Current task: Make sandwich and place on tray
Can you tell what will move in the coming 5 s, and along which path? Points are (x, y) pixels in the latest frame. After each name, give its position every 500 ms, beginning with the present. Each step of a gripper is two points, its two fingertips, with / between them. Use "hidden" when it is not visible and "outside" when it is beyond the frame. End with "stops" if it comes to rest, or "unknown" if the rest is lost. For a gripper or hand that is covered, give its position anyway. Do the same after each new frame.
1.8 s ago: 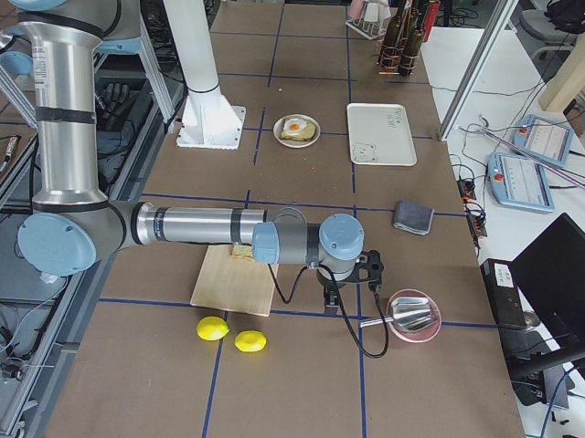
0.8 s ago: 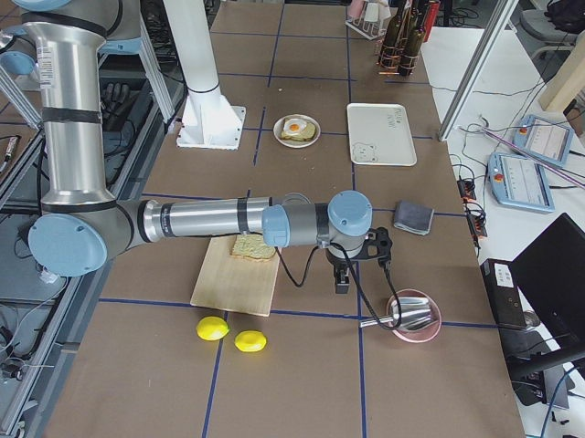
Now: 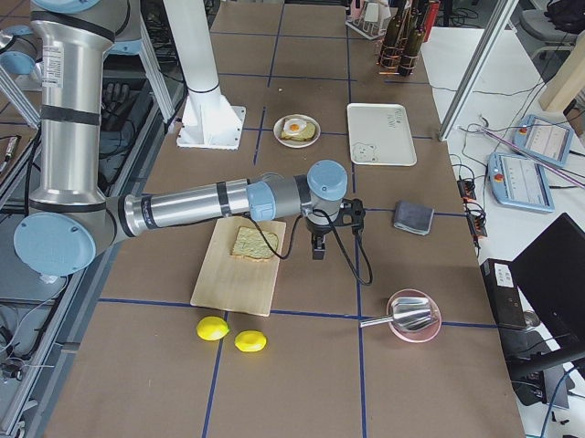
bread slice: (255, 244) (255, 244) (255, 244) (255, 244) (255, 244) (255, 244) (255, 244) (255, 244) (256, 242) (268, 222) (280, 201)
robot's left gripper: (354, 13)/(345, 19) (347, 31)/(341, 36) (339, 46)/(336, 49) (336, 54)/(334, 57) stops
robot's right gripper: (315, 224)/(315, 253) (300, 220)/(297, 247) (283, 223)/(278, 249) (267, 238)/(261, 263) (254, 242)/(249, 267) (249, 244)/(245, 268) (249, 246)/(245, 265) (247, 250)/(244, 263) (246, 255)/(246, 258) (254, 238)/(254, 241) (272, 205)/(272, 207)

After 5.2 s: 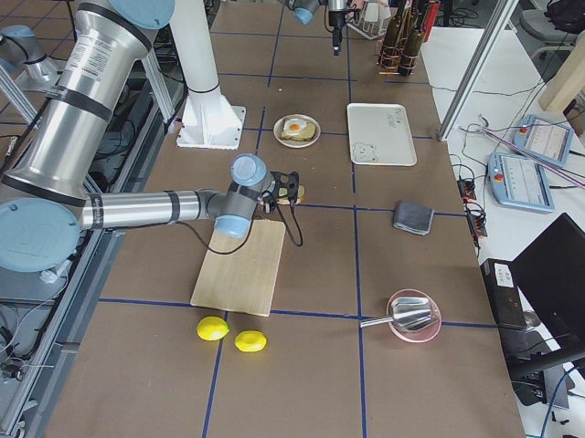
bread slice: (284, 193) (289, 166) (294, 139) (298, 120) (300, 123) (301, 124) (301, 124) hidden hidden hidden hidden
robot's left gripper: (336, 55)/(334, 58) (336, 55)/(334, 58) (336, 55)/(334, 59) (336, 55)/(334, 58) (336, 55)/(334, 59) (336, 55)/(334, 59) (333, 65)/(332, 69) (316, 90)/(316, 95) (297, 108)/(296, 114) (293, 115)/(292, 118) (293, 118)/(293, 121)
robot's right gripper: (283, 186)/(283, 188) (297, 148)/(296, 150) (290, 125)/(290, 126) (290, 121)/(290, 123) (294, 125)/(294, 126) (297, 124)/(296, 132) (303, 121)/(299, 140) (312, 131)/(310, 150) (319, 155)/(320, 175) (321, 170)/(324, 191) (321, 173)/(325, 195)

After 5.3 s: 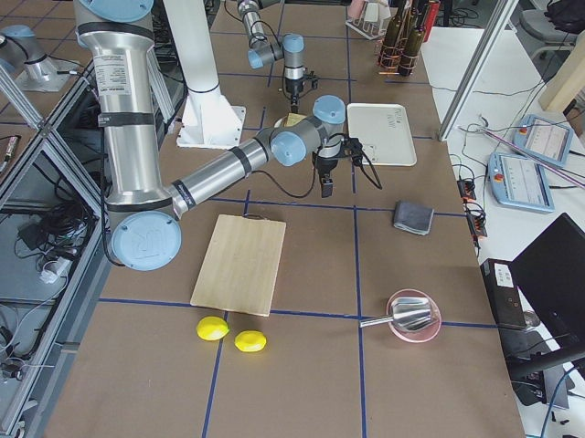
bread slice: (301, 124) (304, 121) (308, 118) (333, 116) (357, 114) (375, 115) (382, 120) (388, 124) stops
white plate with toast and fried egg: (297, 130) (300, 127) (306, 124) (330, 122) (354, 121) (372, 121) (379, 126) (384, 130) stops
robot's left gripper: (294, 120)/(294, 122) (296, 120)/(296, 120) (307, 110)/(307, 111) (317, 109)/(318, 109) (344, 113)/(345, 113) (362, 117)/(363, 117) (364, 119)/(365, 119) (357, 112)/(368, 112) (348, 82)/(356, 84) (354, 40)/(353, 49) (361, 6)/(354, 18)
robot's right gripper: (320, 175)/(324, 196) (319, 176)/(323, 198) (315, 200)/(321, 223) (310, 237)/(314, 264) (315, 244)/(317, 273) (317, 246)/(319, 275) (318, 246)/(319, 276) (319, 247)/(319, 276) (318, 247)/(319, 277) (319, 251)/(319, 282) (320, 261)/(321, 292)

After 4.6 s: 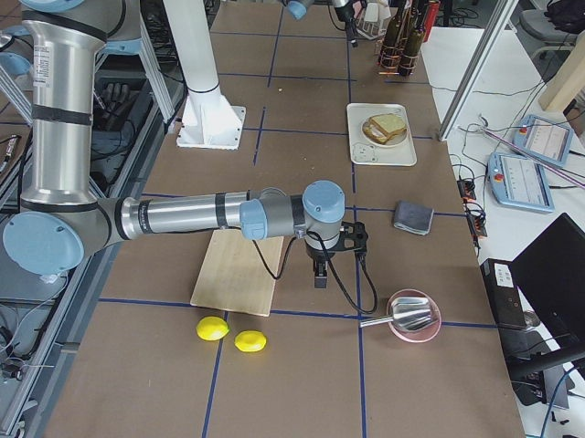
robot's left gripper: (357, 29)/(355, 39) (359, 1)/(352, 13) outside/(344, 10) outside/(331, 3) outside/(318, 1) stops
robot's right gripper: (319, 255)/(320, 286) (321, 262)/(322, 293) (321, 263)/(322, 294) (321, 263)/(322, 295) (320, 263)/(321, 294) (319, 264)/(319, 295) (318, 267)/(317, 299) (316, 276)/(316, 309) stops

